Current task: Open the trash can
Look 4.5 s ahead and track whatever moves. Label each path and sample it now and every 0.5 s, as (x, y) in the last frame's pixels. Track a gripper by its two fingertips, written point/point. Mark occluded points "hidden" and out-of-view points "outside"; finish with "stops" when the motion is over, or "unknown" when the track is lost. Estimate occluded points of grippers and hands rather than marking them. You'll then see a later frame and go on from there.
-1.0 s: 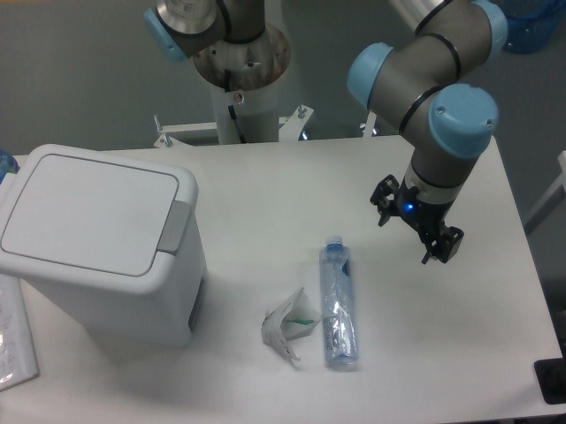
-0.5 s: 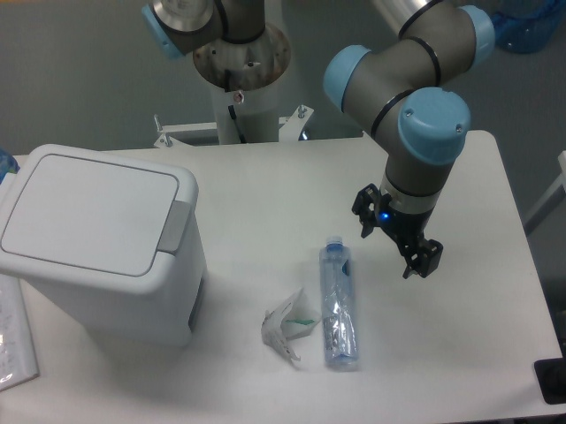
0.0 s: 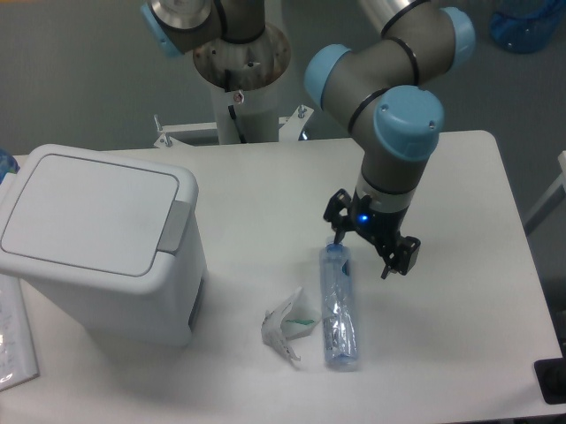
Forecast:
white lidded trash can: (104, 242) (104, 242) (104, 242) (104, 242) (104, 242) (104, 242) (102, 239) (98, 233) stops
black two-finger gripper: (336, 243)/(384, 277) (296, 273)/(357, 298) (250, 265)/(316, 289) (199, 236)/(266, 263) (185, 232)/(251, 260) (176, 233)/(242, 261) (176, 235)/(243, 263) (178, 236)/(246, 264) (251, 260)/(320, 282) (350, 285)/(418, 304)

